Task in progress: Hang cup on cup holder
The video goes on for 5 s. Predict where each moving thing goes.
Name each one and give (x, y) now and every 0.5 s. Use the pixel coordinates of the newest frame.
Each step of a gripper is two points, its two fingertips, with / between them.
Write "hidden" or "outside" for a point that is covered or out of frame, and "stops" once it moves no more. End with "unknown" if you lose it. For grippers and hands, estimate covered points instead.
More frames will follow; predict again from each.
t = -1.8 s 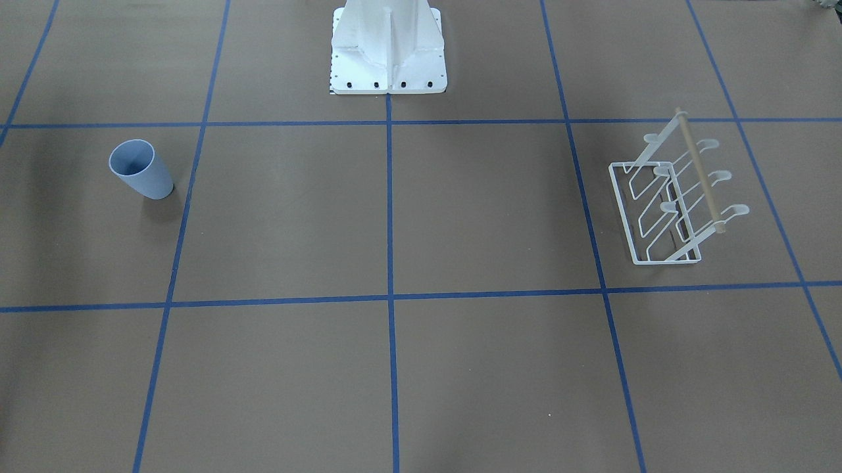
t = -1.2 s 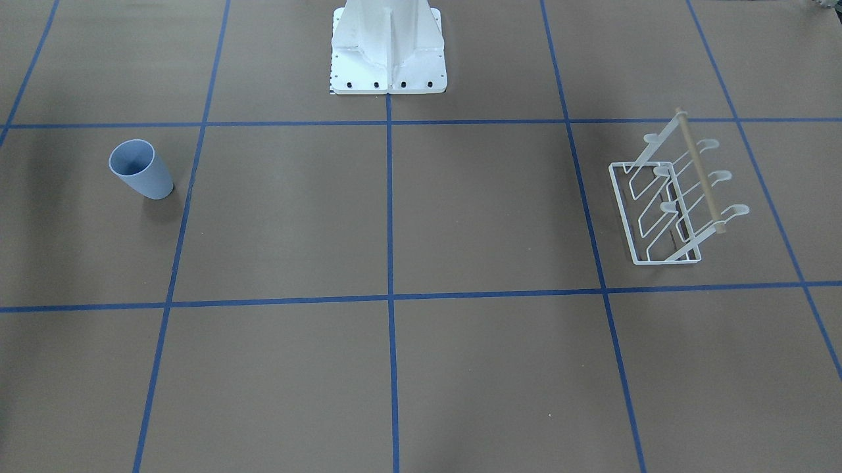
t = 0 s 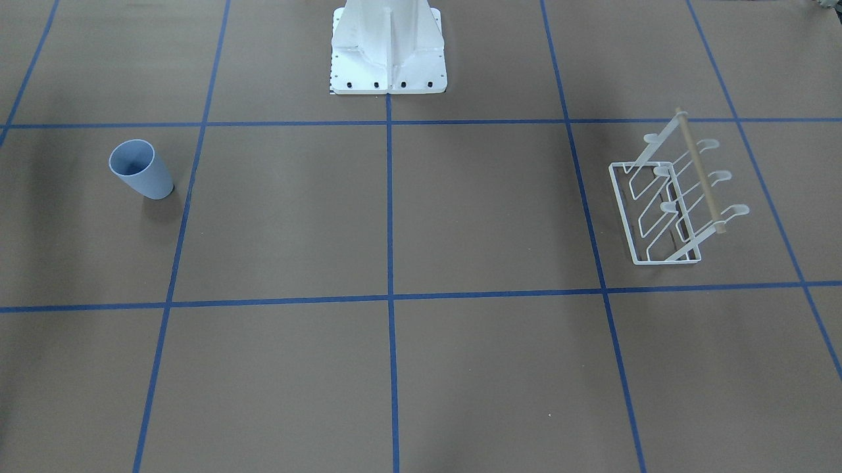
light blue cup: (142, 169) (142, 169) (142, 169) (142, 169) (142, 169) (142, 169) (142, 169) (142, 169) (145, 166) (150, 162) (200, 156)
robot's left gripper: outside outside outside outside outside outside stops
robot's right gripper: outside outside outside (24, 203)/outside (106, 176)/(52, 191) (129, 164)/(79, 181) (129, 159)/(80, 177) (136, 161)/(89, 178) (128, 166)/(109, 173) (123, 161)/(121, 162) (145, 154)/(142, 155)

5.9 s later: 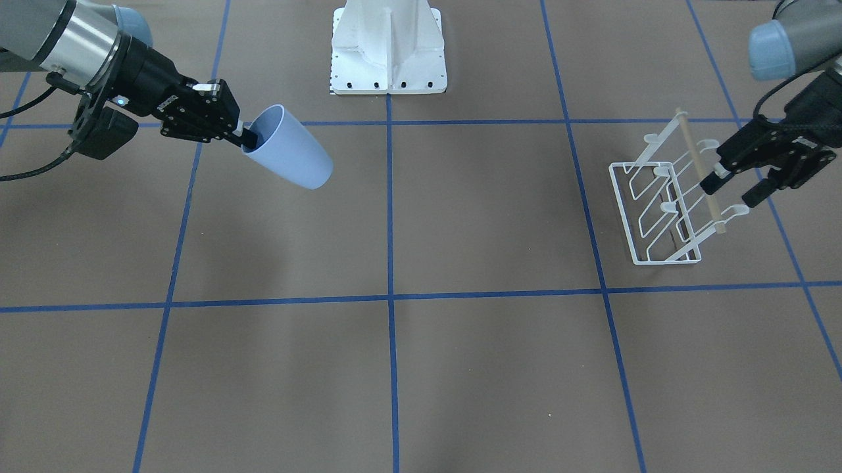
light blue cup: (287, 147) (339, 102) (386, 58) (409, 35) (413, 30) (417, 25) (421, 20) stops
robot's left gripper: (743, 203)/(703, 191) (625, 180)/(592, 158) (505, 140)/(483, 109) (470, 104)/(457, 71) (460, 88)/(458, 54) (450, 71)/(450, 36) (446, 55)/(448, 19) (446, 52)/(450, 17) (446, 46)/(450, 12) (444, 42)/(448, 8) (442, 42)/(445, 14)
robot's right gripper: (256, 145)/(254, 146) (312, 100)/(311, 101) (375, 57)/(374, 59) (373, 52)/(372, 54) (383, 39)/(383, 40) (394, 32)/(394, 34) (399, 31)/(399, 32) (403, 20)/(403, 22) (402, 22)/(402, 24) (402, 25)/(403, 26) (402, 18)/(404, 32)

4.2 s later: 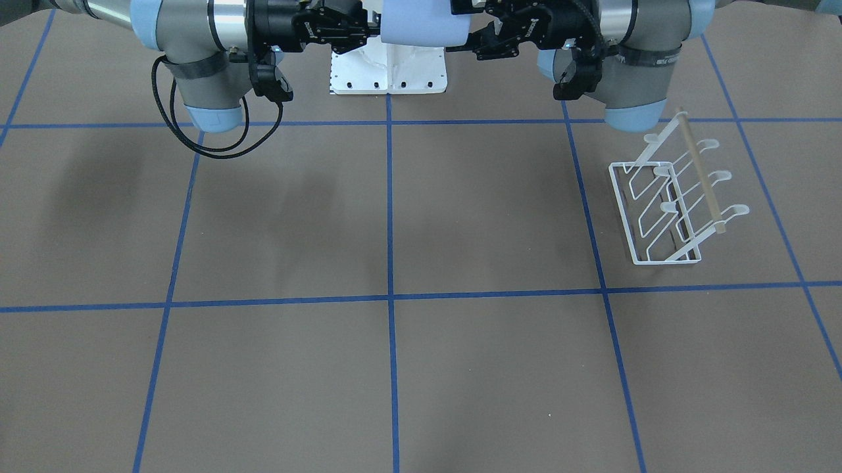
light blue cup: (424, 18) (422, 18) (425, 24) (470, 82) (514, 140) (587, 186) (707, 214) (721, 204) (698, 181) (690, 185) (685, 194)
robot's left gripper: (445, 44)/(450, 9) (443, 41)/(446, 11) (442, 42)/(445, 15) (459, 75)/(464, 48) (507, 149)/(503, 122) (623, 193)/(611, 173) (754, 213)/(732, 200) (782, 193)/(752, 189) (739, 169)/(707, 175) (723, 169)/(688, 180) (723, 180)/(687, 192)
robot's right gripper: (402, 24)/(402, 26) (403, 25)/(403, 26) (395, 10)/(400, 36) (342, 31)/(352, 72) (267, 96)/(271, 138) (232, 145)/(225, 182) (172, 198)/(146, 229) (79, 224)/(37, 254) (36, 235)/outside (23, 241)/outside (21, 240)/outside

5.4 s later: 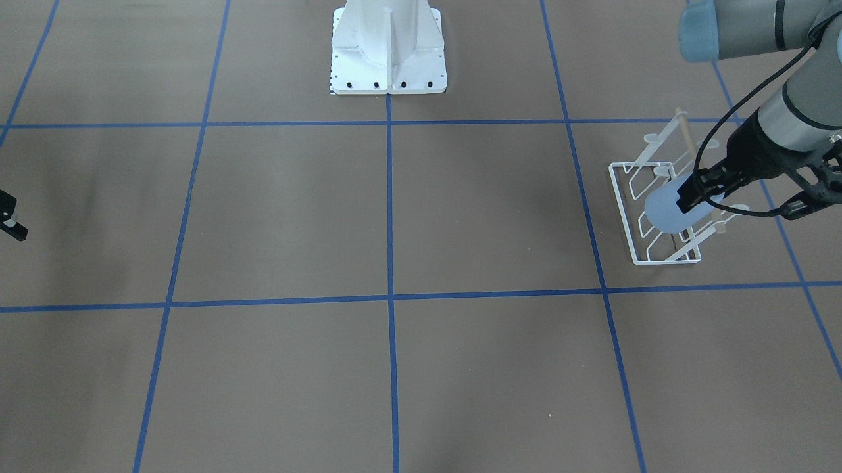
light blue cup: (680, 202) (675, 214) (672, 217) (670, 218) (663, 221) (657, 224) stops
robot's left gripper: (718, 193)/(682, 205) (713, 207)/(678, 218) (703, 209)/(669, 220) (704, 209)/(670, 218) (709, 197)/(662, 208) (740, 178)/(687, 181) outside/(789, 198) outside/(837, 196) outside/(825, 185) outside/(822, 177) outside/(819, 162)
robot's right gripper: (23, 237)/outside (24, 237)/outside (28, 237)/outside (32, 237)/outside (34, 227)/outside (5, 229)/outside outside outside stops

